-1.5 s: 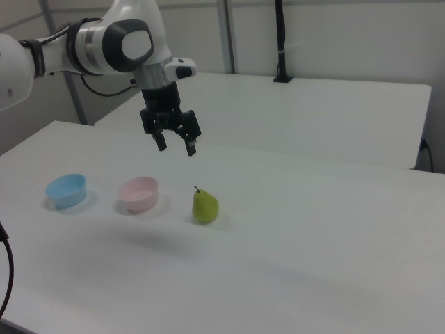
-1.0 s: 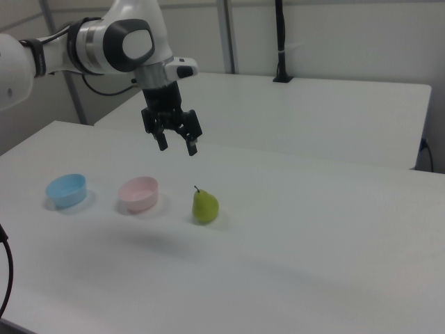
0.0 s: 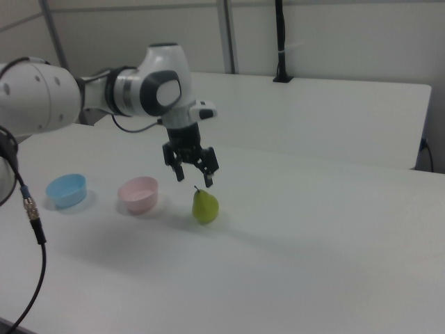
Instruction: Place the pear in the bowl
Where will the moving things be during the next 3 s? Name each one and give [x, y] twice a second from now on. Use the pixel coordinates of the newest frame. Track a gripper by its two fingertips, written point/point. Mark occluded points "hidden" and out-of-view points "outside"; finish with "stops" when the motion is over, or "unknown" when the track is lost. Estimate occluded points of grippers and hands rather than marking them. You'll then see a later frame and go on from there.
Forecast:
green pear: [205, 206] [204, 206] [204, 204] [199, 175] [171, 169] [135, 170] [137, 184]
gripper: [209, 186]/[183, 181] [216, 205]/[190, 201] [213, 209]/[194, 207] [214, 182]/[195, 179] [166, 162]/[147, 160] [141, 175]/[123, 174] [147, 183]/[123, 181]

